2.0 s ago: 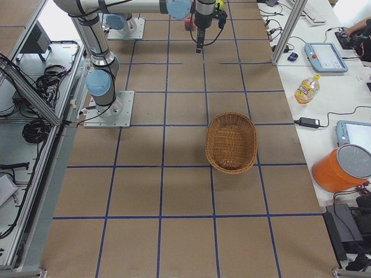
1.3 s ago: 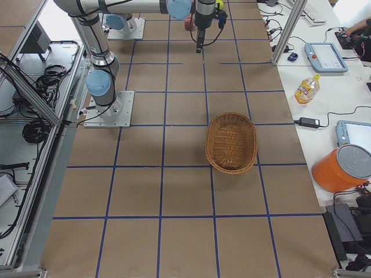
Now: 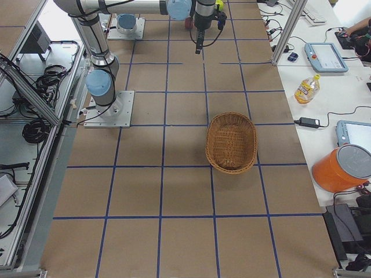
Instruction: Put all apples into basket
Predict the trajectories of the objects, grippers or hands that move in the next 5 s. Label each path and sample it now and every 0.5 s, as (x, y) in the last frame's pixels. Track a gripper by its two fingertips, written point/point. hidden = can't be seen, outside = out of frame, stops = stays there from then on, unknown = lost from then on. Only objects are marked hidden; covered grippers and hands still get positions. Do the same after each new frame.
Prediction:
red apple: (190, 24) hidden hidden hidden hidden (198, 51) (200, 55) (201, 58) stops
robot's left gripper: (193, 14)/(191, 20) (191, 20)/(190, 26) (191, 22)/(190, 26) (196, 22)/(195, 27) (198, 43)/(198, 47) (199, 51)/(199, 57) (202, 51)/(202, 58) (205, 28)/(205, 35) outside/(200, 6) outside/(194, 0) outside/(194, 1)
robot's right gripper: (198, 42)/(197, 53) (194, 43)/(193, 55) (192, 42)/(190, 53) (191, 42)/(190, 54) (189, 48)/(188, 59) (189, 46)/(187, 58) (188, 45)/(187, 57) (188, 45)/(186, 57) (194, 44)/(193, 56) (201, 41)/(199, 52) (201, 45)/(200, 56)

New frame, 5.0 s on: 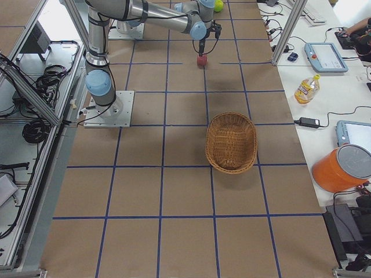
red apple: (202, 59) (202, 59) (202, 59) (203, 58) (207, 55) (212, 58) (216, 93) (220, 119) (224, 136) (227, 152) (228, 160)
dark purple apple: hidden hidden hidden (192, 7) hidden hidden hidden hidden hidden (203, 59) (203, 59)
robot's left gripper: outside/(194, 1) outside/(193, 4) (194, 2)/(192, 7) (192, 4)/(191, 8) outside/(194, 1) (197, 3)/(196, 8) (196, 28)/(197, 35) (197, 48)/(200, 54) (200, 56)/(203, 63) (202, 47)/(206, 53) (205, 13)/(206, 19)
robot's right gripper: (201, 45)/(200, 56) (200, 49)/(200, 59) (200, 51)/(199, 61) (202, 54)/(202, 64) (206, 52)/(206, 61) (214, 50)/(212, 59) (220, 83)/(219, 95) (221, 131)/(222, 144) (227, 147)/(227, 159) (230, 148)/(230, 162) (226, 118)/(227, 132)

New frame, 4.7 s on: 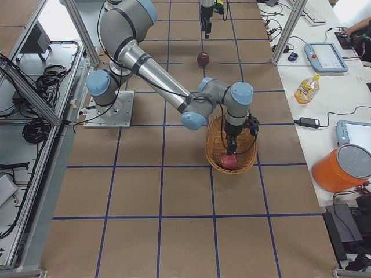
dark purple apple: (203, 59) (203, 59) (203, 59) (203, 59) (203, 59) (203, 59) (203, 59) (203, 58) (207, 58) (220, 73) (229, 92)
green apple: (218, 5) (218, 5) hidden hidden hidden hidden (217, 4) (214, 1) (207, 4) (203, 15) (202, 28)
robot's left gripper: (203, 32)/(207, 39) (207, 2)/(207, 8) outside/(212, 0) outside/(215, 2) (216, 2)/(215, 7) (217, 5)/(216, 10) (217, 3)/(216, 7) outside/(214, 0) (205, 1)/(205, 5) (198, 11)/(200, 16) (200, 27)/(202, 33)
robot's right gripper: (228, 141)/(229, 155) (226, 93)/(225, 106) (218, 52)/(213, 64) (209, 44)/(205, 53) (206, 48)/(201, 57) (205, 50)/(201, 59) (205, 53)/(201, 62) (204, 55)/(200, 63) (208, 50)/(204, 57) (222, 52)/(218, 61) (229, 88)/(228, 97)

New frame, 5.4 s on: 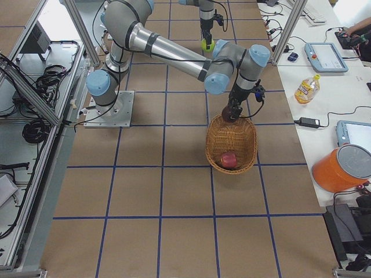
dark purple apple: (230, 114) (232, 131) (233, 141) stops
green apple: (208, 45) (208, 54) (209, 59) stops
robot's left gripper: (205, 43)/(208, 49) (207, 53)/(209, 60) (209, 49)/(211, 57) (212, 23)/(213, 31) outside/(207, 3) outside outside stops
robot's right gripper: (229, 110)/(230, 122) (231, 131)/(232, 143) (232, 134)/(233, 146) (234, 129)/(235, 144) (236, 99)/(237, 113) (230, 59)/(228, 70) (222, 50)/(218, 59) (215, 50)/(211, 58) (214, 50)/(210, 58) (212, 51)/(208, 59) (210, 53)/(207, 62)

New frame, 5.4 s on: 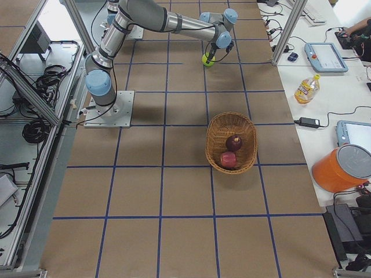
green apple: (209, 59) (217, 71) (225, 83) (231, 97) (233, 119) (233, 125) (233, 127) stops
robot's right gripper: (210, 55)/(207, 63) (215, 50)/(212, 57) (228, 60)/(225, 70) (232, 93)/(232, 106) (235, 114)/(235, 126) (234, 119)/(233, 132) (236, 113)/(235, 127) (224, 77)/(223, 91) (207, 38)/(205, 48) (195, 40)/(192, 50) (194, 43)/(192, 54)

